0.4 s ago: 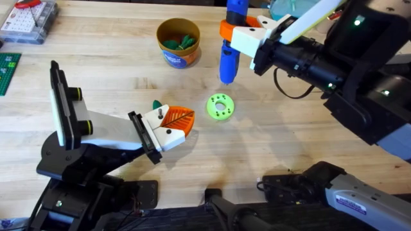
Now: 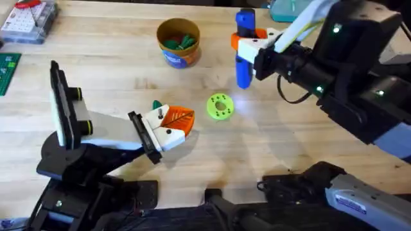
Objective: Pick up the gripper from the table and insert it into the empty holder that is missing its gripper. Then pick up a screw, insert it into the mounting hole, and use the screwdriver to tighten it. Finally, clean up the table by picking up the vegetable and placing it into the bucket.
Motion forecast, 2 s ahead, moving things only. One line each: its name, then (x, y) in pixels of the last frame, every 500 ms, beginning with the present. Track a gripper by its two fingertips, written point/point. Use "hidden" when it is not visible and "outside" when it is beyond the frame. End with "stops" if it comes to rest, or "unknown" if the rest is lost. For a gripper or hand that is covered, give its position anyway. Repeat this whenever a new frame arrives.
blue electric screwdriver: (245, 49) (256, 72) (254, 78) (253, 84) (252, 87)
right gripper: (232, 40)/(241, 32) (241, 67)/(250, 60) (236, 78)/(246, 66) (232, 88)/(242, 73) (229, 95)/(240, 76)

